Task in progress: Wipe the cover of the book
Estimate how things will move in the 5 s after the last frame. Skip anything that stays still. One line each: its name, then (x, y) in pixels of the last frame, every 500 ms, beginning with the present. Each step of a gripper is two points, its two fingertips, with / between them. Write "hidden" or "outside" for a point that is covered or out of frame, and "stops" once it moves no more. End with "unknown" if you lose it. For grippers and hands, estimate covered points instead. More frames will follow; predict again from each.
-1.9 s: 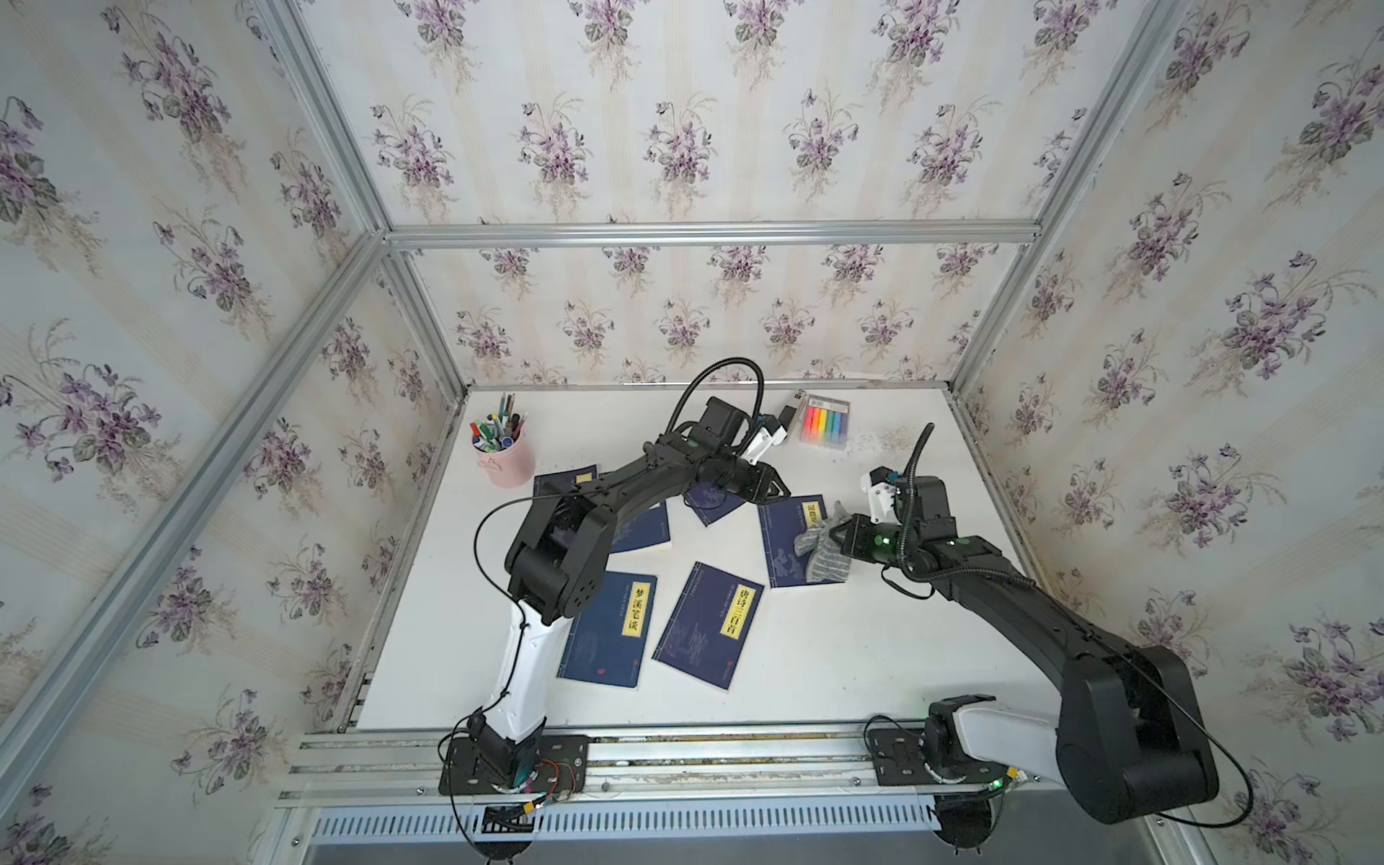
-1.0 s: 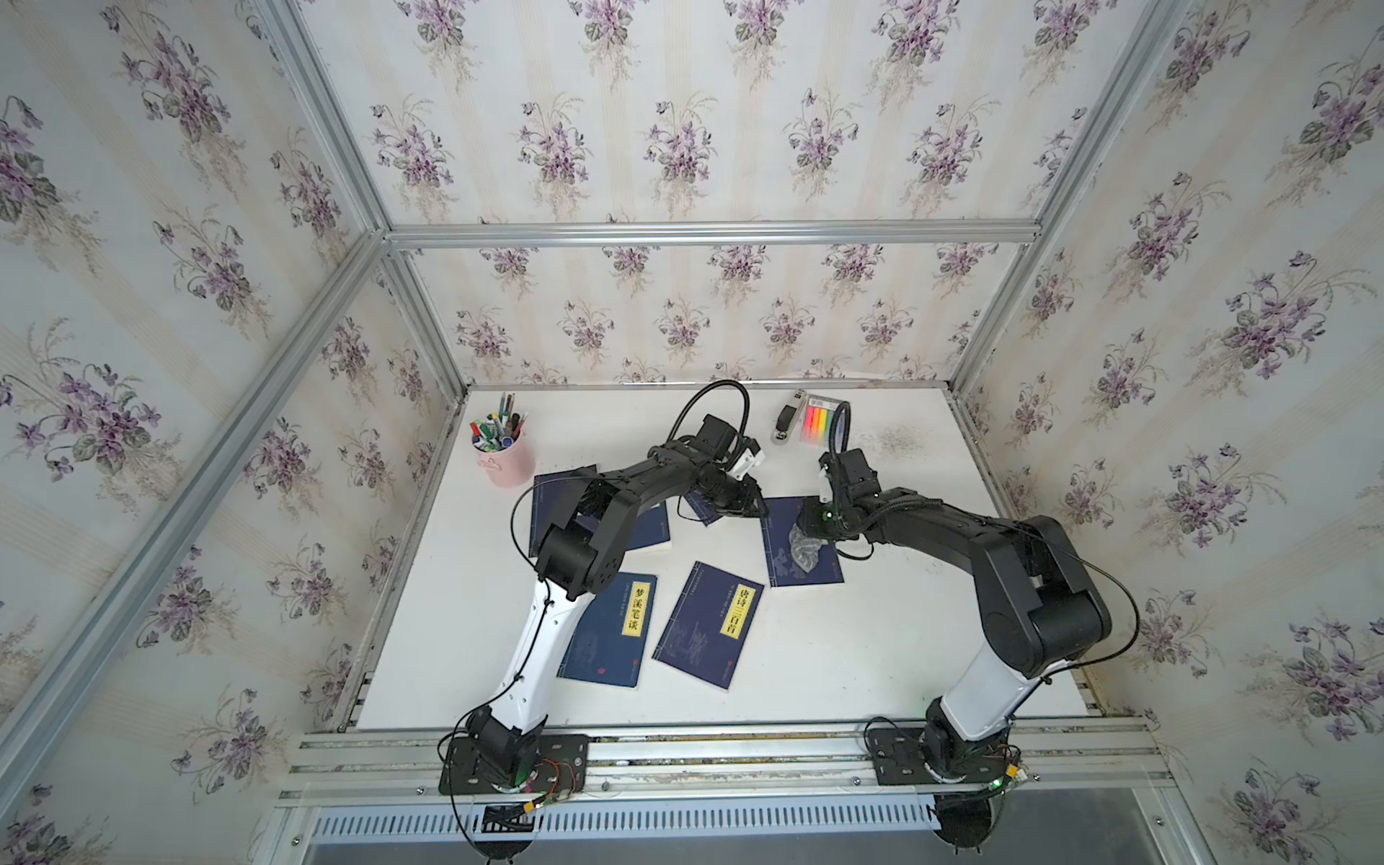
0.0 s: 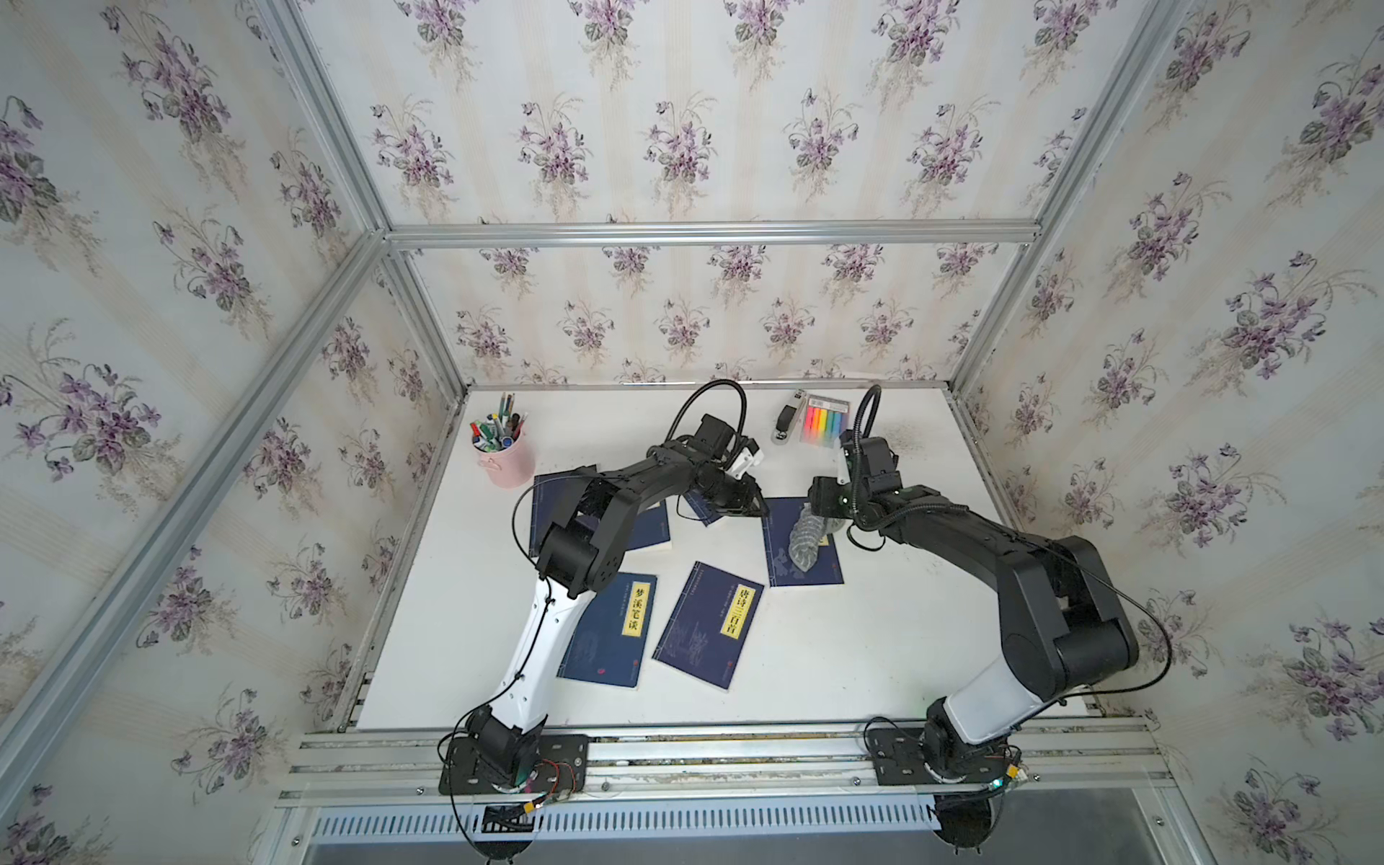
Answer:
grey striped cloth: (807, 538) (802, 551) (788, 566) (784, 570) (784, 567) (787, 551) (791, 538) (802, 538) (813, 537) stops
robot's left gripper: (761, 513)/(770, 513) (761, 513)/(770, 513) (761, 513)/(770, 513) (761, 513)/(770, 513) (760, 513)/(769, 513) (759, 514)/(768, 514) (758, 510)/(765, 510) (758, 502)/(770, 502) (767, 476)/(789, 474) stops
robot's right gripper: (810, 492)/(840, 494) (819, 526)/(823, 527) (801, 541)/(834, 543) (781, 548)/(818, 543) (787, 559)/(816, 554) (794, 539)/(795, 539) (796, 537)/(797, 537) (803, 523)/(804, 523) (828, 518)/(829, 518) stops

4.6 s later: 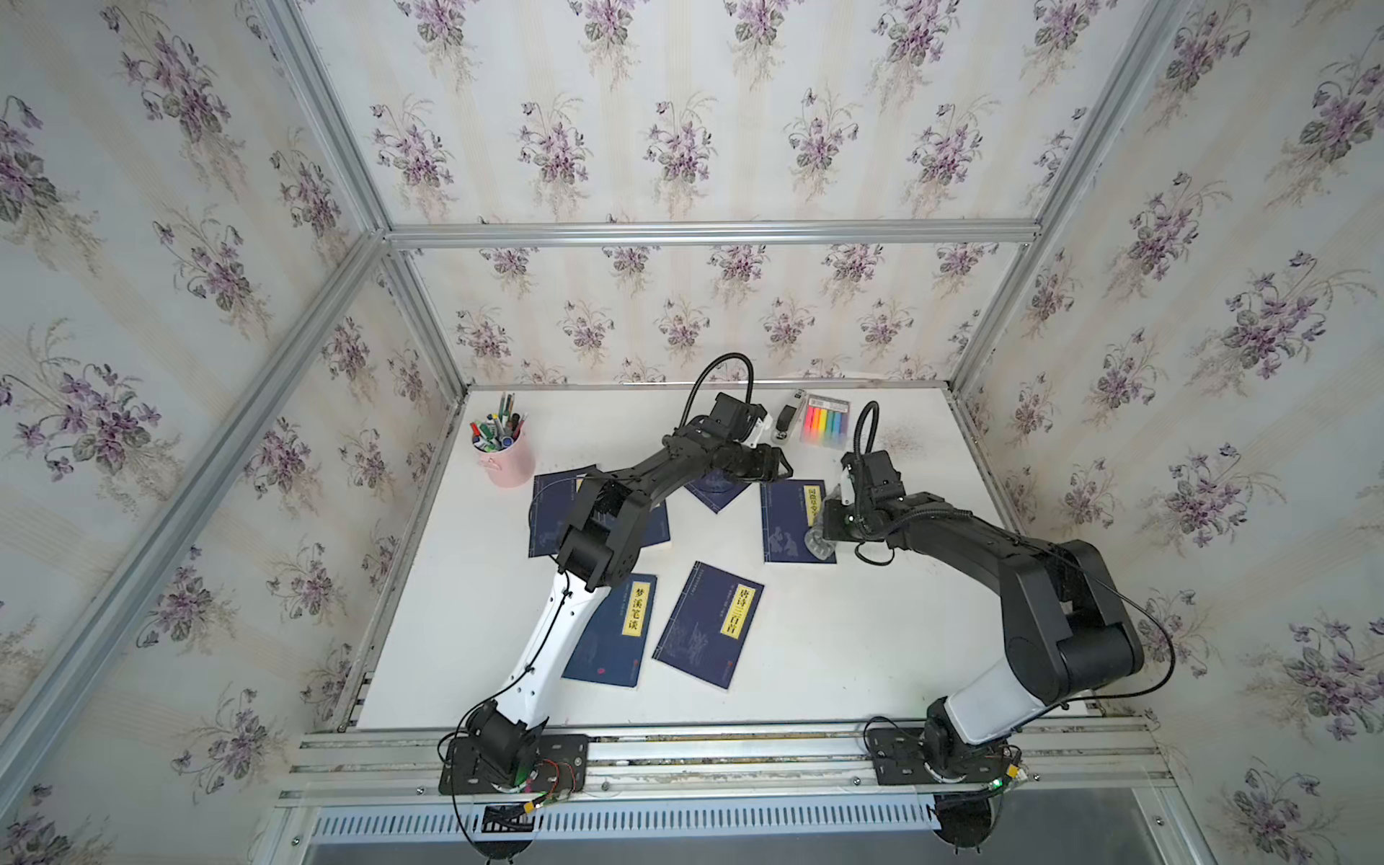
grey striped cloth: (822, 536) (815, 541) (808, 545) (810, 545) (819, 540) (796, 540) (793, 547) (784, 546) (763, 525) (771, 533) (772, 534)
navy book with yellow label: (796, 521) (798, 527) (801, 533) (800, 536) (797, 534) (768, 534) stops
robot's left gripper: (766, 473)/(792, 472) (771, 479)/(796, 481) (767, 492)/(792, 496) (762, 493)/(787, 498) (755, 489)/(781, 495) (751, 499)/(777, 506) (730, 494)/(752, 499) (741, 505)/(743, 505) stops
robot's right gripper: (831, 522)/(832, 522) (831, 525)/(832, 525) (816, 534)/(817, 534) (814, 541)/(815, 541) (830, 538)/(831, 538) (796, 539)/(797, 539) (796, 551)/(796, 551) (786, 547)/(787, 547) (769, 529)/(770, 529) (773, 532)/(773, 532) (781, 543)/(781, 543)

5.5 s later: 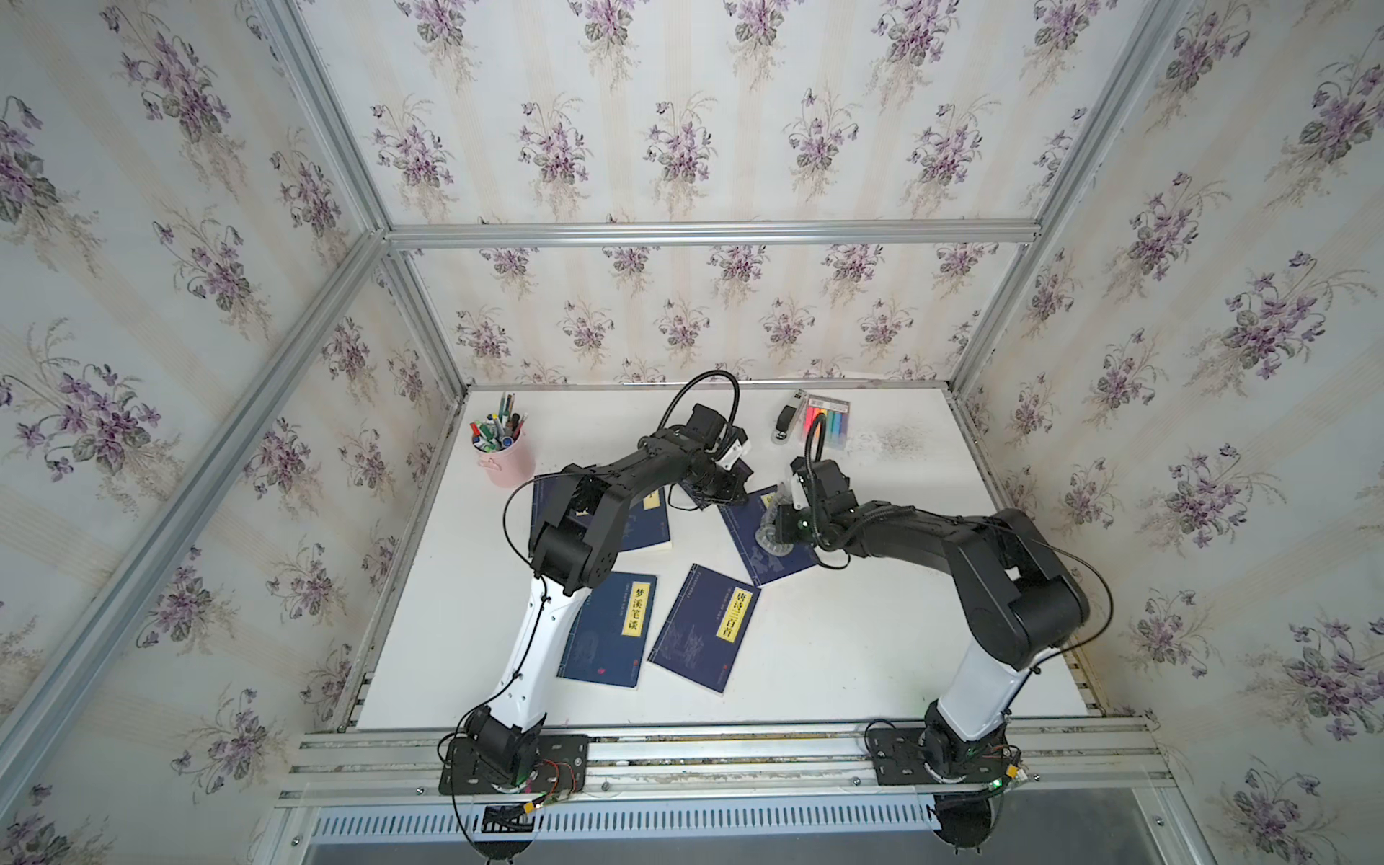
grey striped cloth: (776, 530) (787, 541) (791, 543) (794, 545) (798, 547) (787, 536) (770, 525) (775, 535) (780, 541) (782, 546) (787, 553)
robot's left gripper: (747, 504)/(747, 504) (747, 504)/(747, 504) (747, 504)/(747, 504) (747, 504)/(747, 504) (742, 491)/(742, 491) (742, 490)/(742, 490) (742, 490)/(742, 490) (735, 500)/(735, 500) (728, 481)/(728, 481) stops
robot's right gripper: (781, 529)/(782, 529) (792, 539)/(793, 539) (776, 510)/(777, 510) (814, 563)/(815, 563) (800, 543)/(801, 543) (795, 523)/(795, 523) (773, 516)/(774, 516) (778, 531)/(779, 531) (783, 540)/(784, 539) (787, 544)/(787, 544) (790, 549)/(790, 549)

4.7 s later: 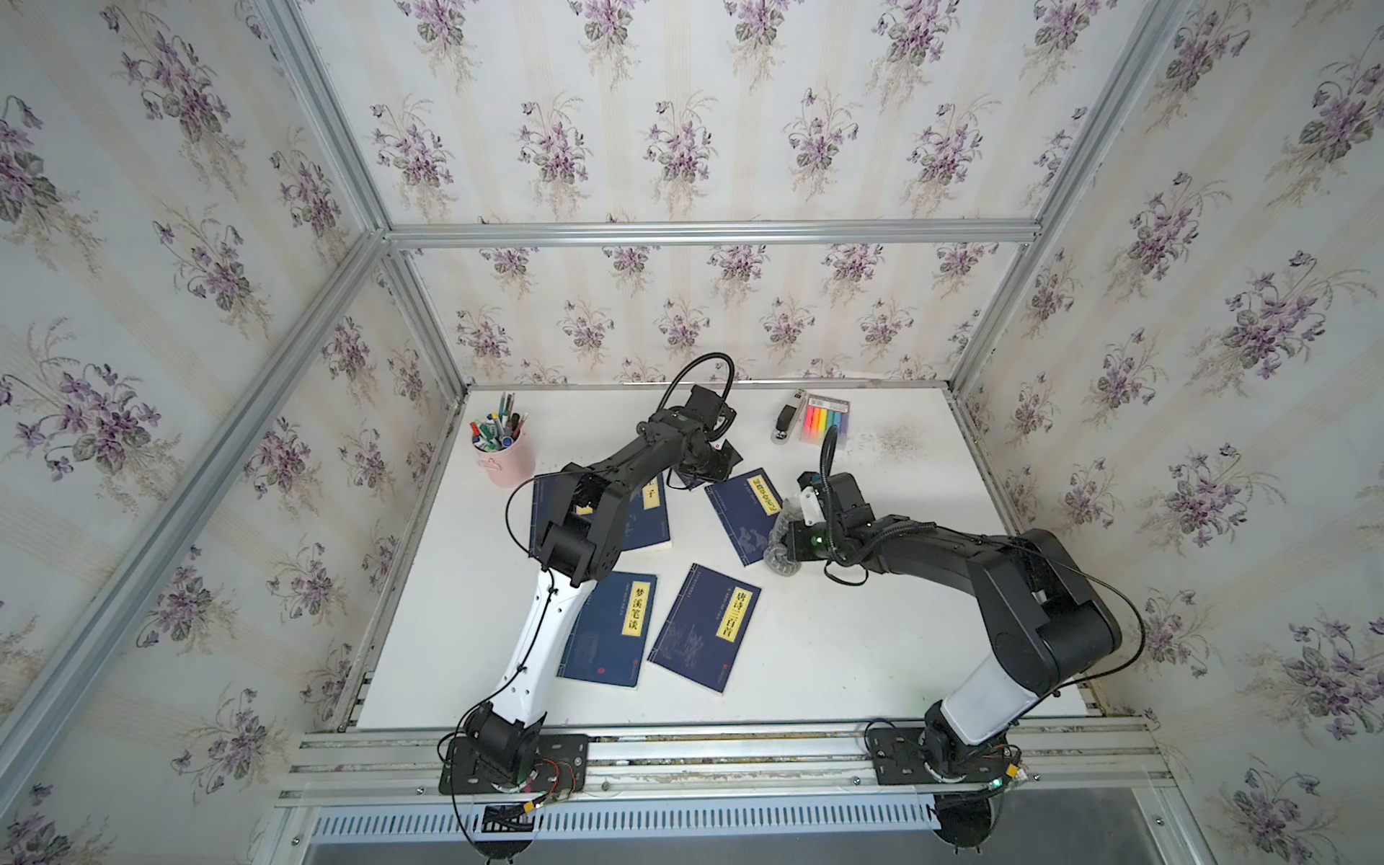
grey striped cloth: (783, 547) (790, 555) (796, 562) (780, 558) (764, 553) (753, 552) (757, 558) (768, 569) stops
navy book with yellow label: (748, 515) (762, 533) (774, 549) (772, 547) stops
robot's left gripper: (726, 476)/(726, 476) (734, 482)/(734, 482) (741, 503)/(741, 503) (738, 519)/(738, 519) (750, 523)/(750, 523) (751, 523)/(751, 523) (751, 523)/(751, 523) (751, 522)/(751, 522) (746, 518)/(746, 518) stops
robot's right gripper: (786, 544)/(787, 544) (793, 554)/(794, 554) (797, 554)/(797, 554) (783, 550)/(783, 550) (763, 537)/(763, 537) (755, 551)/(755, 551) (751, 553)/(752, 553) (767, 560)/(768, 560) (769, 564)/(770, 564) (755, 554)/(755, 554) (754, 556)/(755, 556)

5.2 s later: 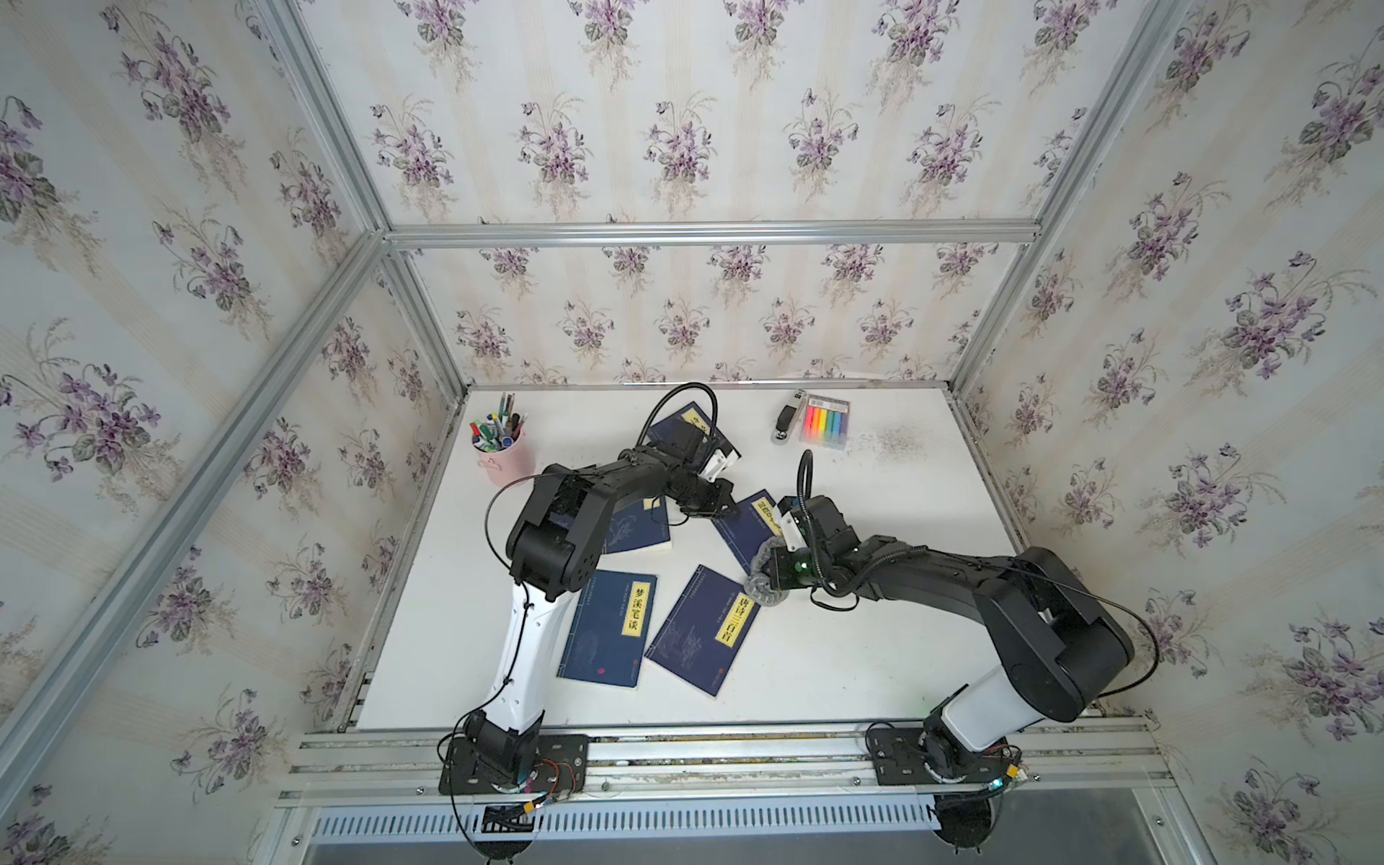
grey striped cloth: (765, 577) (731, 547) (757, 569) (742, 545) (740, 538) (722, 519) (748, 545) (741, 540) (736, 535) (750, 556) (772, 588)
navy book with yellow label: (763, 541) (763, 541) (763, 541) (765, 542) (763, 538) (744, 521) (768, 543) (766, 543) (776, 550) (787, 562) (796, 575)
robot's left gripper: (737, 515)/(737, 515) (737, 515)/(737, 515) (736, 516)/(736, 516) (736, 515)/(736, 515) (724, 518)/(724, 518) (704, 505)/(704, 505) (705, 500)/(705, 500) (721, 511)/(721, 511) (724, 510)/(724, 510) (725, 517)/(725, 517) (722, 501)/(722, 501)
robot's right gripper: (766, 571)/(767, 571) (734, 543)/(734, 543) (756, 559)/(757, 559) (739, 537)/(740, 537) (741, 534)/(741, 534) (727, 517)/(727, 517) (749, 539)/(750, 539) (745, 538)/(745, 538) (727, 521)/(727, 521) (764, 544)/(764, 544) (779, 578)/(780, 578)

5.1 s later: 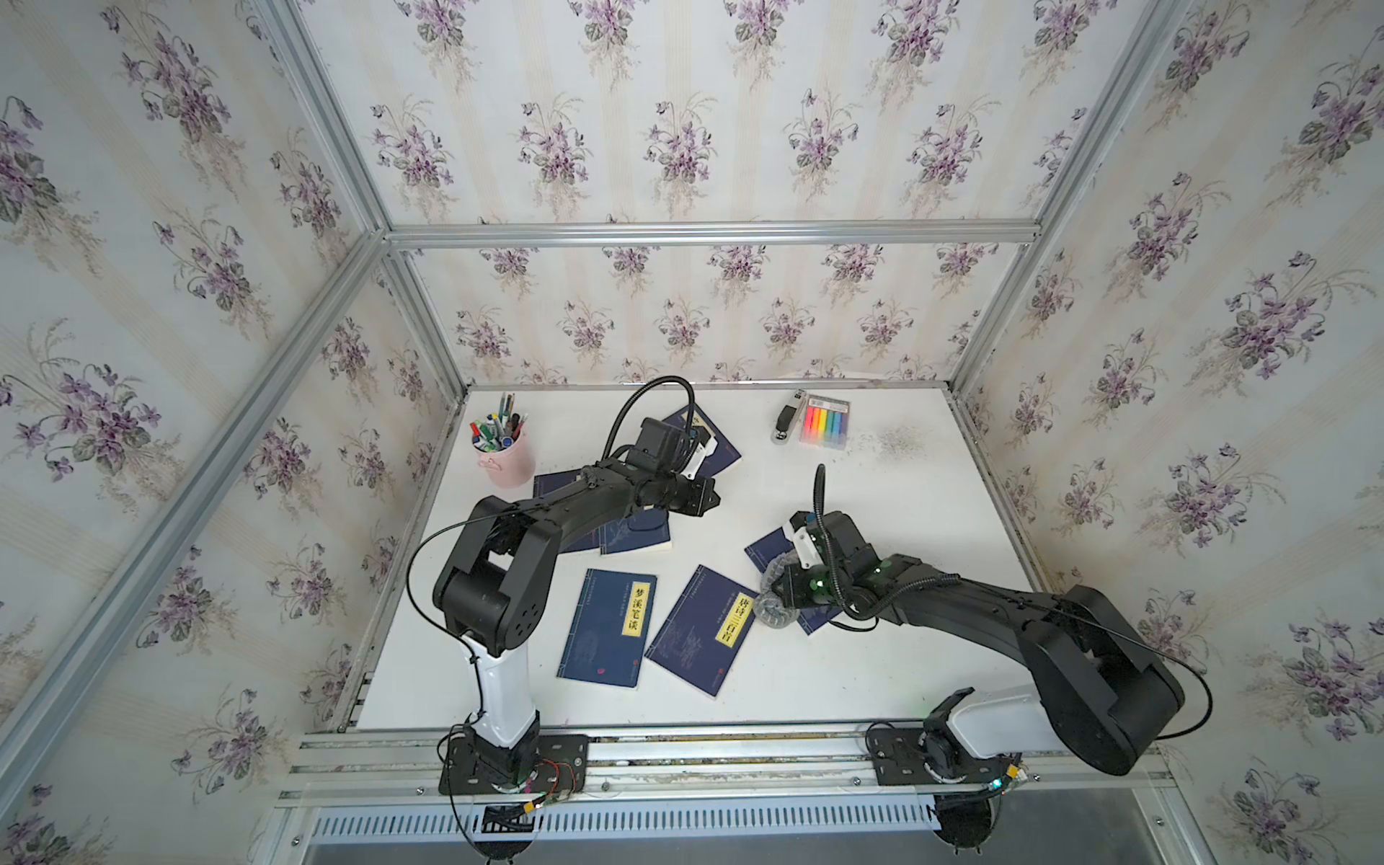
grey striped cloth: (776, 595) (769, 600) (797, 575) (793, 559) (785, 556) (785, 551) (789, 556) (755, 546) (726, 547) (731, 566) (731, 571)
navy book with yellow label: (798, 577) (800, 577) (843, 558) (858, 549) stops
purplish-blue book with yellow label: (705, 629) (701, 633) (701, 634) (701, 634) (701, 634) (718, 603) (722, 571) stops
robot's left gripper: (719, 501)/(719, 501) (700, 530)/(700, 530) (695, 563)/(695, 563) (682, 637)/(682, 637) (667, 685)/(667, 685) (712, 666)/(712, 666) (743, 580)/(743, 580) (709, 518)/(709, 518) (709, 536)/(709, 536) stops
robot's right gripper: (775, 587)/(776, 587) (769, 602)/(769, 602) (815, 563)/(815, 563) (794, 545)/(794, 545) (784, 549)/(784, 549) (785, 545)/(785, 545) (789, 548)/(789, 548) (747, 533)/(748, 533) (722, 539)/(723, 539) (731, 568)/(731, 568) (727, 552)/(728, 552)

